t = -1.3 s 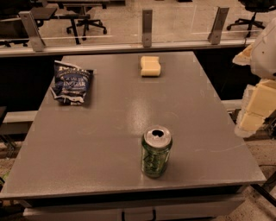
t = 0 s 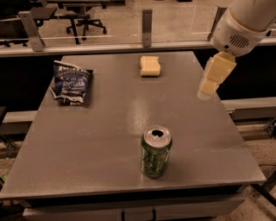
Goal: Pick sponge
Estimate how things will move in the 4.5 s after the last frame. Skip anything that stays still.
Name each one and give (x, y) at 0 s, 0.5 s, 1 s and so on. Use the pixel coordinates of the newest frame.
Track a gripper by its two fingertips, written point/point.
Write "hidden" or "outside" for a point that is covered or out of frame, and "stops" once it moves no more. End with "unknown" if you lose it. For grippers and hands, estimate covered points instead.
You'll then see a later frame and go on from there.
yellow sponge: (151, 66) (151, 66) (151, 66) (151, 66) (151, 66) (151, 66) (151, 66) (151, 63) (148, 56) (145, 50)
robot gripper: (203, 96)/(205, 84) (182, 82)/(185, 70) (164, 74)/(168, 62) (154, 75)/(159, 62) (148, 76)/(153, 63) (146, 78)/(151, 64) (147, 78)/(151, 65) (149, 74)/(152, 62) (147, 67)/(151, 55) (146, 62)/(149, 50)

